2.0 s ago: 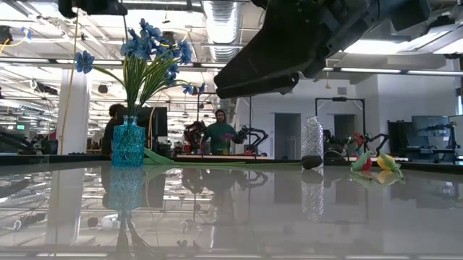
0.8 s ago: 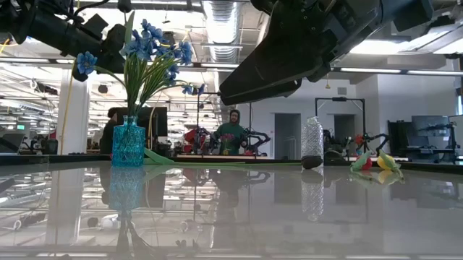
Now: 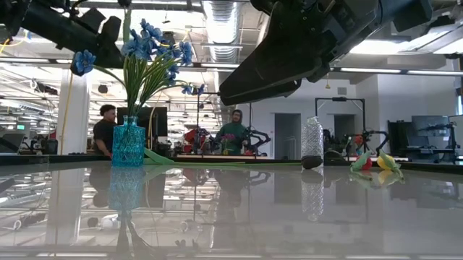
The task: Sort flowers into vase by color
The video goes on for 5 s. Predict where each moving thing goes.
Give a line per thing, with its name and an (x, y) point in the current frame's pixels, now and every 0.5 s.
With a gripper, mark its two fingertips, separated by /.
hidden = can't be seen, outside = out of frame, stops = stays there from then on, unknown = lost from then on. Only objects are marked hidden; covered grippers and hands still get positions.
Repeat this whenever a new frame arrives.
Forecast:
dark tulip with leaf: (127, 51) (128, 63) (127, 85) (126, 93) stops
dark long-stemmed tulip: (265, 164) (265, 164) (265, 164) (265, 164) (265, 164) (265, 164) (265, 164) (265, 164) (267, 160) (276, 126) (199, 54)
robot's left gripper: (133, 67)/(133, 67) (132, 78)/(132, 78) (129, 101)/(129, 101) (126, 113)/(126, 113) (120, 106)/(123, 104) (109, 96)/(112, 92) (92, 112)/(94, 108) (75, 120)/(74, 114) (37, 100)/(30, 90) (19, 115)/(11, 106) (49, 111)/(48, 100)
robot's right gripper: (221, 92)/(222, 101) (221, 91)/(222, 100) (221, 91)/(222, 100) (222, 94)/(223, 102) (232, 73)/(233, 83) (234, 96)/(238, 102) (260, 144)/(264, 145) (262, 170)/(264, 167) (270, 171)/(270, 171) (268, 129)/(268, 129) (188, 51)/(188, 51)

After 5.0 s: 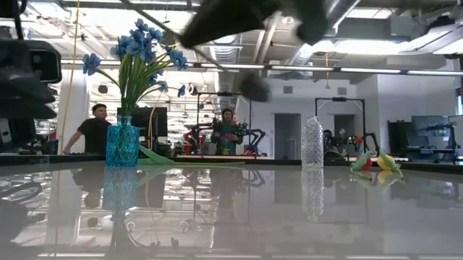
dark long-stemmed tulip: (194, 49) (119, 70) (119, 81) (119, 92) (122, 99) (112, 65) (114, 39) (129, 37) (135, 36) (144, 43) (155, 51)
robot's left gripper: (51, 110)/(49, 98) (101, 97)/(103, 81) (107, 92)/(108, 76) (100, 89)/(100, 88) (107, 106)/(107, 106) (141, 45)/(141, 45) (152, 18)/(152, 18) (157, 20)/(157, 20) (161, 24)/(161, 24) (167, 22)/(167, 20) (149, 41)/(146, 27)
robot's right gripper: (182, 49)/(182, 49) (151, 79)/(151, 79) (154, 98)/(154, 97) (151, 98)/(151, 97) (159, 89)/(156, 72) (206, 154)/(200, 150) (170, 10)/(168, 18) outside/(167, 1) outside outside (173, 35)/(173, 35)

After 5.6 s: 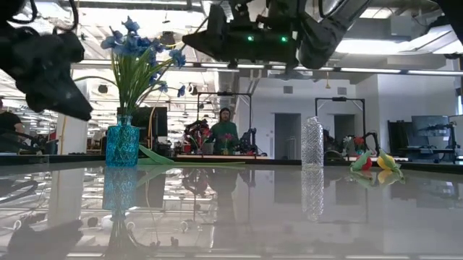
blue glass vase: (122, 143) (123, 143) (125, 143) (126, 143) (126, 143) (126, 143) (132, 143) (139, 142) (143, 142) stops
bunch of blue flowers: (135, 76) (136, 76) (137, 76) (138, 76) (138, 76) (138, 76) (142, 72) (148, 67) (152, 64) stops
dark tulip with leaf: (127, 94) (129, 94) (130, 94) (131, 94) (131, 94) (131, 94) (136, 91) (143, 87) (148, 85) stops
dark long-stemmed tulip: (168, 61) (168, 60) (168, 58) (168, 56) (167, 56) (167, 55) (168, 49) (169, 42) (172, 39) (176, 41) (176, 44)
robot's left gripper: (92, 117)/(93, 111) (105, 123)/(108, 124) (121, 118)/(124, 121) (119, 112)/(127, 115) (125, 117)/(134, 119) (131, 116)/(139, 115) (130, 120)/(134, 120) (137, 121)/(138, 120) stops
robot's right gripper: (184, 37)/(185, 38) (175, 25)/(176, 26) (174, 36)/(175, 36) (174, 37)/(175, 37) (173, 34)/(173, 34) (174, 35)/(174, 35) (173, 35)/(174, 35) (167, 40)/(168, 40) (181, 7)/(182, 8) (184, 14)/(185, 14) (174, 26)/(175, 27)

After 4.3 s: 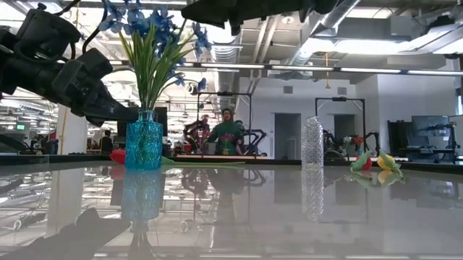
dark long-stemmed tulip: (176, 41) (176, 41) (175, 47) (174, 52) (165, 71) stops
robot's left gripper: (135, 119)/(135, 118) (136, 120)/(135, 119) (136, 120)/(135, 119) (136, 120)/(135, 119) (136, 121)/(136, 120) (136, 122)/(136, 121) (137, 118)/(137, 117) (113, 111)/(115, 105) (100, 124)/(101, 119) (121, 100)/(119, 96) (119, 95)/(116, 91)
robot's right gripper: (183, 11)/(184, 12) (183, 15)/(183, 15) (176, 30)/(176, 31) (177, 35)/(177, 36) (157, 69)/(159, 71) (170, 64)/(178, 71) (237, 53)/(239, 62) (320, 85)/(314, 92) (386, 110)/(386, 113) (395, 146)/(414, 140) (385, 169)/(408, 166)

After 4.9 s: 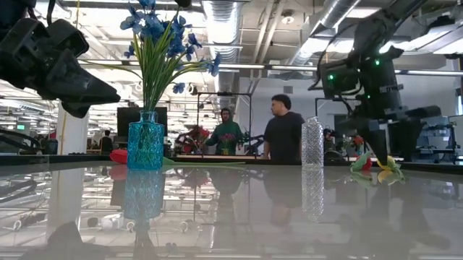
yellow tulip: (389, 162) (386, 160) (371, 123) (316, 53) (303, 35) (309, 46) (313, 59) (305, 66) (306, 74) (316, 90) (319, 103)
robot's left gripper: (119, 95)/(116, 91) (125, 72)/(121, 68) (123, 60)/(119, 55) (128, 74)/(126, 71) (123, 50)/(119, 45) (119, 64)/(116, 59) stops
robot's right gripper: (387, 166)/(411, 161) (389, 173)/(390, 173) (371, 120)/(371, 120) (317, 52)/(317, 52) (304, 32)/(304, 32) (310, 43)/(310, 43) (313, 53)/(314, 53) (303, 70)/(303, 70) (308, 69)/(310, 69) (316, 89)/(321, 89) (325, 88)/(335, 88)

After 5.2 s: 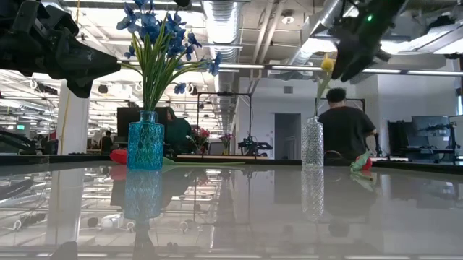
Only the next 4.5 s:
yellow tulip with two leaves: hidden hidden hidden hidden hidden (362, 62) (332, 54) (304, 46) (302, 47) (302, 56)
robot's right gripper: (331, 79)/(340, 82) (377, 55)/(374, 69) outside/(450, 94) outside outside outside (321, 62)/(321, 62) (298, 48)/(299, 48) (304, 51)/(304, 51) (303, 55)/(304, 55)

